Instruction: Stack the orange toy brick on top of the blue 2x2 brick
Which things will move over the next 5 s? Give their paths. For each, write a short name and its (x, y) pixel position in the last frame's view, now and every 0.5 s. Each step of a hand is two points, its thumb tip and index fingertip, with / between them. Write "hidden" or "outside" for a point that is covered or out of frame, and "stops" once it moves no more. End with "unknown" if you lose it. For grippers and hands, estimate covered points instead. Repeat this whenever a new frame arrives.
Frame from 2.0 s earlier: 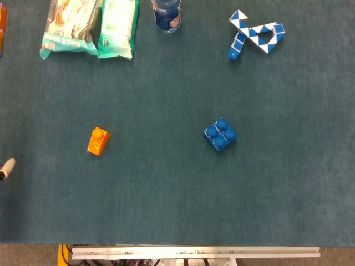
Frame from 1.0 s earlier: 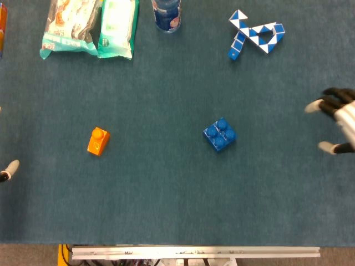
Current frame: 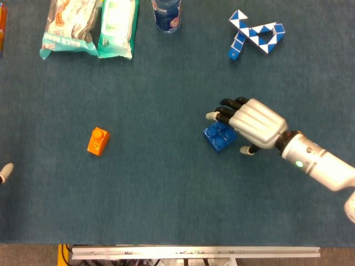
blue 2x2 brick: (220, 135) (220, 135) (214, 130) (194, 122) (172, 119) (160, 119) (152, 123) stops
left hand: (12, 165)/(0, 112) (8, 165)/(0, 113) (6, 165)/(0, 113) (6, 166)/(0, 113) (7, 166)/(0, 114) (6, 167)/(0, 114) (3, 168)/(0, 114) (6, 165)/(0, 111) (26, 154)/(18, 99) (52, 132)/(68, 115) (85, 127)/(99, 122)
right hand: (241, 150)/(207, 116) (234, 148)/(200, 117) (222, 143)/(196, 119) (201, 135)/(179, 113) (179, 132)/(157, 110) (168, 131)/(146, 110) (161, 135)/(138, 114) (162, 132)/(123, 99) (207, 96)/(171, 53) (264, 83)/(235, 31) (294, 79)/(270, 24)

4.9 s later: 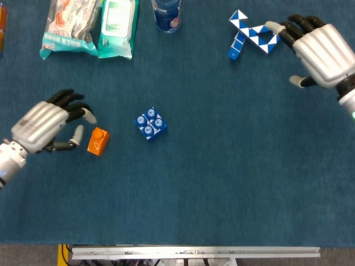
orange toy brick: (98, 141) (98, 141) (98, 141) (98, 141) (98, 141) (92, 138) (86, 137) (85, 137) (85, 137) (84, 137) (83, 134)
left hand: (81, 127)/(95, 122) (102, 126)/(113, 123) (107, 137)/(114, 112) (110, 141)/(120, 102) (112, 144)/(122, 102) (101, 143)/(113, 102) (91, 143)/(102, 102) (93, 142)/(92, 114) (90, 143)/(86, 119) (85, 145)/(86, 119) (79, 141)/(84, 119)
right hand: (291, 79)/(266, 24) (305, 80)/(285, 23) (310, 81)/(290, 24) (315, 81)/(296, 24) (318, 81)/(300, 22) (320, 80)/(303, 22) (319, 80)/(302, 22) (322, 80)/(305, 22) (323, 82)/(306, 23) (325, 82)/(309, 23) (328, 81)/(312, 22)

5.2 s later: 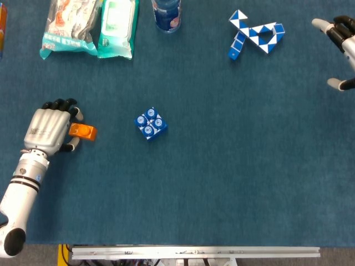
orange toy brick: (83, 132) (84, 132) (88, 133) (84, 125) (86, 117) (101, 115) (121, 118) (139, 122) (149, 124) (144, 125) (144, 125)
left hand: (78, 139)/(82, 119) (81, 139)/(83, 123) (86, 140)/(87, 125) (82, 133)/(82, 117) (84, 125)/(83, 109) (98, 122)/(98, 107) (117, 124)/(119, 109) (133, 127)/(139, 112) (141, 129)/(150, 115) (137, 130)/(147, 117) (137, 129)/(147, 117)
right hand: (328, 81)/(313, 22) (330, 81)/(315, 21) (332, 80)/(318, 20) (330, 79)/(315, 20) (328, 80)/(312, 20) (332, 80)/(317, 20) (336, 80)/(323, 19) (341, 80)/(328, 18) stops

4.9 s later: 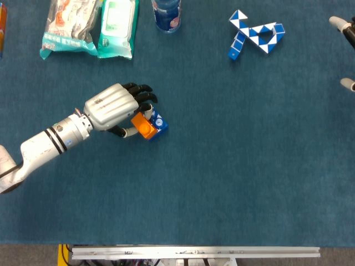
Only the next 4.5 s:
blue 2x2 brick: (151, 124) (152, 123) (152, 120) (151, 119) (150, 119) (150, 119) (149, 119) (149, 118) (151, 117) (152, 116)
orange toy brick: (144, 125) (144, 124) (145, 122) (144, 121) (144, 120) (144, 121) (143, 123) (143, 121) (145, 119) (146, 118)
left hand: (138, 130)/(148, 117) (137, 127)/(147, 116) (138, 125)/(148, 114) (137, 124)/(147, 113) (137, 124)/(148, 112) (139, 126)/(151, 112) (140, 130)/(149, 117) (141, 128)/(149, 116) (140, 126)/(153, 110) (131, 116)/(151, 79)
right hand: (342, 81)/(330, 19) (343, 80)/(333, 19) (346, 80)/(337, 18) (346, 80)/(337, 18) (347, 80)/(339, 18) (350, 80)/(342, 17) (350, 80)/(343, 17) (351, 80)/(344, 17) (352, 80)/(345, 17) (354, 80)/(351, 17)

